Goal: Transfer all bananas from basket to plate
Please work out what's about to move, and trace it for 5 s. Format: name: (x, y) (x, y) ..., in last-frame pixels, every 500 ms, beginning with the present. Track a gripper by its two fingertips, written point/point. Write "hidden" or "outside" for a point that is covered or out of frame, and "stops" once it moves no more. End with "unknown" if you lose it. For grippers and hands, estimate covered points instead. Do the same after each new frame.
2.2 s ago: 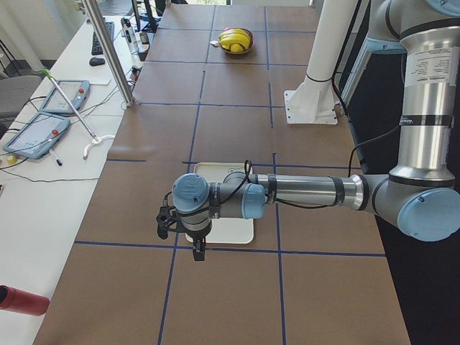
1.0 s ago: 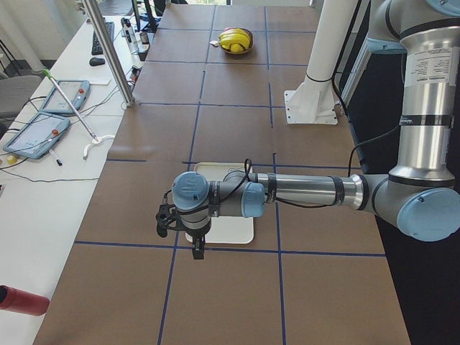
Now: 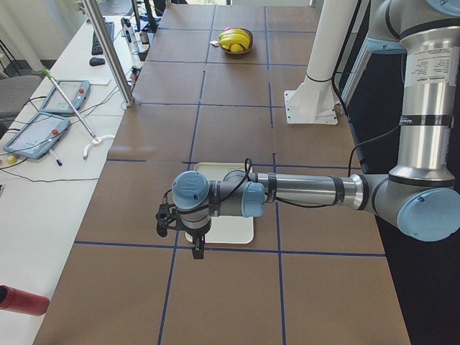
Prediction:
robot's left gripper: (200, 252)/(202, 225) (192, 239)/(194, 212) (189, 226)/(191, 201) (188, 225)/(190, 200) stops
robot's right gripper: outside outside (221, 1)/outside (220, 15)/(218, 7) (225, 30)/(224, 21) (232, 41)/(232, 31) (236, 41)/(236, 30) (239, 43)/(238, 33) (239, 44)/(239, 34) stops

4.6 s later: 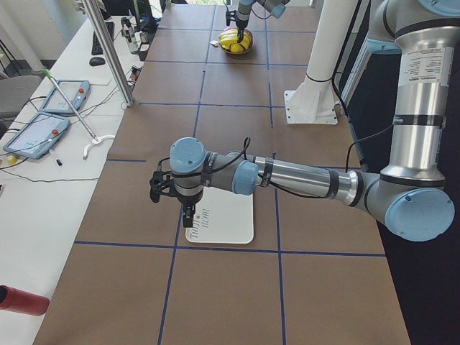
yellow banana: (235, 41) (234, 38) (233, 35) (232, 36) (232, 50) (233, 59) (236, 64) (238, 69) stops
robot's left gripper: (189, 222)/(192, 197) (189, 222)/(192, 197) (190, 222)/(192, 197) (187, 214)/(190, 189) (181, 174)/(183, 152) (193, 119)/(193, 99) (210, 85)/(211, 66) (221, 77)/(222, 58) (229, 78)/(230, 60) (231, 78)/(231, 63) (231, 75)/(231, 68)
robot's right gripper: (240, 43)/(239, 36) (239, 41)/(239, 37) (240, 34)/(240, 30) (236, 36)/(236, 33) (235, 48)/(236, 46) (241, 59)/(241, 59) (245, 68)/(245, 69) stops

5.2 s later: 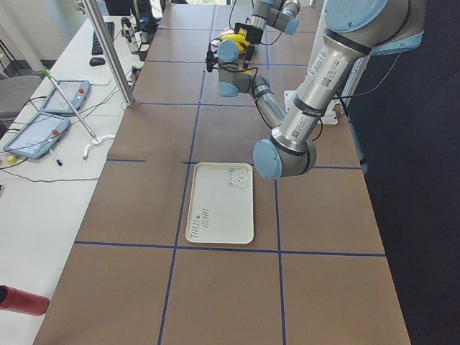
yellow banana: (239, 70) (225, 91) (218, 135) (216, 196) (217, 210) (216, 216) stops
robot's left gripper: (231, 75)/(231, 69) (220, 90)/(220, 84) (203, 144)/(203, 138) (204, 199)/(204, 192) (206, 213)/(206, 206) (206, 218)/(206, 200) (206, 209)/(207, 189) (202, 194)/(202, 173) (200, 190)/(201, 170) stops
robot's right gripper: (245, 67)/(244, 68) (243, 61)/(243, 63) (232, 59)/(234, 57) (229, 56)/(230, 50) (229, 55)/(230, 50) (228, 53)/(229, 47) (235, 44)/(234, 36) (241, 37)/(240, 29) (241, 40)/(240, 31) stops

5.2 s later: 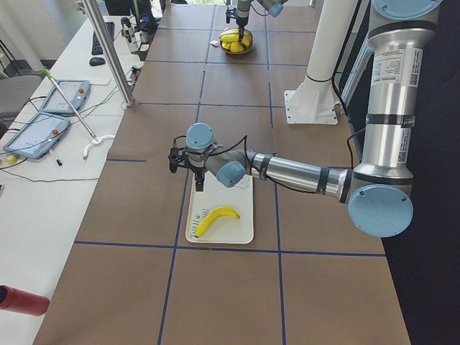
yellow banana: (235, 38) (232, 38) (229, 38) (229, 45) (232, 61) (233, 64) (235, 68) (235, 71) (231, 74) (228, 77) (227, 113)
robot's left gripper: (200, 188)/(200, 167) (200, 187)/(200, 167) (200, 185)/(200, 165) (199, 152)/(198, 133) (213, 104)/(211, 85) (224, 81)/(222, 62) (232, 76)/(230, 59) (231, 73)/(230, 63) (228, 72)/(227, 65) (216, 86)/(215, 80) (203, 122)/(202, 116)
robot's right gripper: (241, 42)/(241, 35) (240, 39)/(240, 35) (236, 32)/(236, 29) (230, 47)/(230, 45) (235, 59)/(235, 58) (239, 68)/(238, 68) (240, 69)/(239, 69) (241, 69)/(240, 69) (242, 66)/(241, 66) (246, 57)/(244, 58) (242, 49)/(242, 49)

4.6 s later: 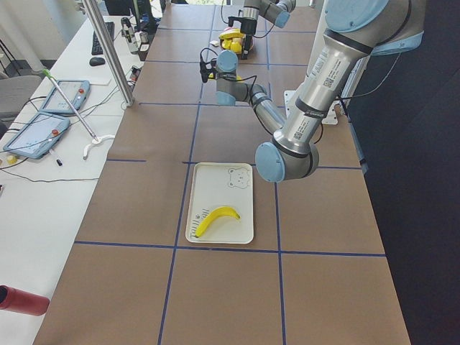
yellow banana: (227, 78) (227, 122) (227, 166) (225, 195) (221, 206) stops
robot's left gripper: (211, 92)/(210, 86) (205, 132)/(204, 126) (216, 180)/(214, 174) (217, 198)/(215, 193) (215, 200)/(213, 188) (215, 174)/(213, 157) (212, 141)/(209, 124) (215, 130)/(212, 115) stops
robot's right gripper: (247, 55)/(245, 55) (240, 48)/(240, 48) (234, 45)/(235, 43) (234, 44)/(235, 43) (233, 43)/(235, 41) (233, 36)/(235, 33) (239, 33)/(239, 27) (243, 35)/(243, 28) (243, 36)/(244, 29) (242, 37)/(243, 30) (242, 37)/(242, 33)

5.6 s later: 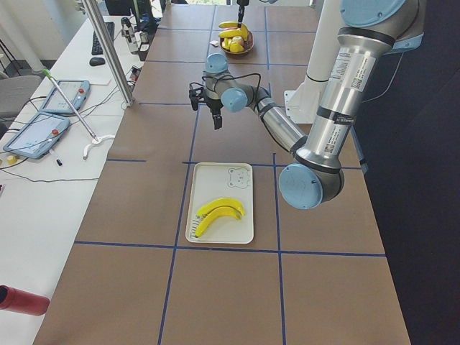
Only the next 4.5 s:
yellow banana: (235, 27) (231, 35) (235, 48) (240, 61) (243, 69) (243, 69) (243, 69) (237, 99) (231, 134) (226, 156)
robot's left gripper: (217, 129)/(213, 113) (217, 111)/(213, 94) (221, 94)/(218, 75) (227, 81)/(225, 62) (232, 77)/(230, 60) (234, 73)/(233, 65) (233, 72)/(232, 66) (220, 88)/(219, 82) (211, 131)/(210, 125) (216, 169)/(215, 164)
robot's right gripper: (240, 27)/(240, 25) (235, 34)/(235, 34) (240, 58)/(240, 57) (246, 68)/(246, 67) (248, 70)/(247, 69) (248, 69)/(247, 69) (249, 66)/(247, 66) (250, 58)/(249, 58) (245, 46)/(245, 45) (238, 42)/(239, 37)

